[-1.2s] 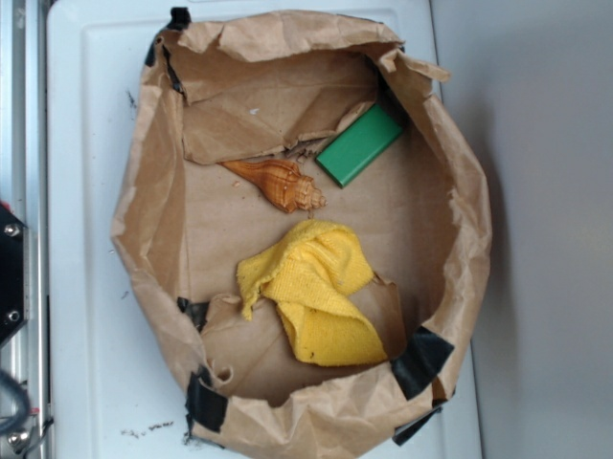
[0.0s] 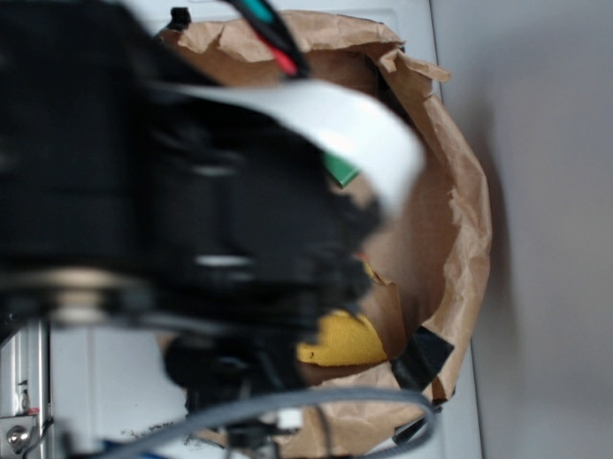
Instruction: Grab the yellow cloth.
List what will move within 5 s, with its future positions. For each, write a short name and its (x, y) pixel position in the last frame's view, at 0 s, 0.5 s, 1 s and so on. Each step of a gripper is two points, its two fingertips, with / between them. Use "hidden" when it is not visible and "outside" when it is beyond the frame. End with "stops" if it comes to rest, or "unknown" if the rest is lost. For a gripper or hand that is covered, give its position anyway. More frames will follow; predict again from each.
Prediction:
yellow cloth: (312, 291) (312, 291) (312, 291) (312, 291) (315, 292) (323, 295) (341, 296) (358, 291) (345, 264) (316, 202) (299, 164)
black robot gripper: (259, 186)/(254, 320) (311, 182)/(306, 311) (301, 184)/(295, 304) (279, 201)/(272, 311) (273, 227)/(266, 331) (278, 254)/(271, 352) (312, 258)/(306, 349) (352, 259)/(348, 328) (339, 253)/(337, 270) (306, 177)/(304, 194) (286, 131)/(284, 148)

